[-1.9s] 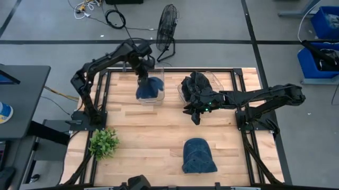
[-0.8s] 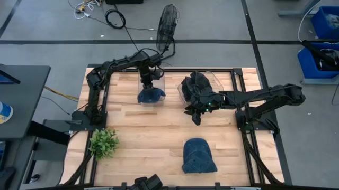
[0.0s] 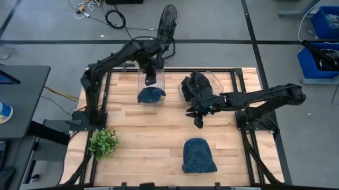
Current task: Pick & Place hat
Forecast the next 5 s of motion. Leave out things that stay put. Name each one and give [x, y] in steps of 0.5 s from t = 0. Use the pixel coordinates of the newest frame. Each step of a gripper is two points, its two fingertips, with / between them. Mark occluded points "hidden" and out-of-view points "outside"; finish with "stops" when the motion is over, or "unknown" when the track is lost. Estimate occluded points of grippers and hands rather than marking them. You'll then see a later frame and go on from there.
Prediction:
blue denim cap: [199, 156] [199, 156] [199, 156] [195, 153] [192, 151] [191, 151] [191, 151] [188, 145] [164, 115] [156, 90] [154, 88]
robot's left gripper: [155, 78]/[155, 81] [160, 95]/[159, 98] [160, 116]/[160, 119] [159, 120]/[159, 123] [158, 120]/[158, 123] [158, 120]/[158, 123] [159, 120]/[159, 123] [152, 106]/[152, 109] [141, 94]/[142, 97] stops
robot's right gripper: [186, 115]/[187, 111] [195, 140]/[194, 136] [200, 160]/[200, 156] [194, 155]/[194, 151] [192, 151]/[192, 151] [189, 149]/[188, 146] [188, 152]/[187, 146] [189, 148]/[189, 148] [165, 112]/[165, 112] [155, 76]/[155, 76] [153, 81]/[153, 81]

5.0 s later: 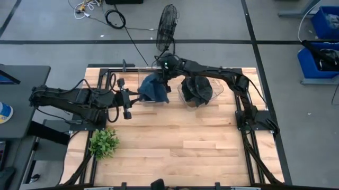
robot's left gripper: [141, 94]/[142, 97] [140, 95]/[141, 98] [140, 95]/[141, 98] [139, 96]/[140, 99] [138, 96]/[139, 99] [115, 85]/[116, 88] [114, 90]/[115, 92] [117, 90]/[118, 92] [121, 95]/[122, 98] [127, 99]/[127, 101] [127, 100]/[128, 102]
robot's right gripper: [153, 81]/[153, 81] [152, 81]/[152, 80] [153, 79]/[153, 78] [159, 81]/[159, 77] [174, 84]/[174, 79] [203, 90]/[203, 87] [207, 99]/[208, 96] [211, 103]/[211, 100] [212, 104]/[213, 102] [212, 107]/[212, 104] [210, 108]/[210, 105]

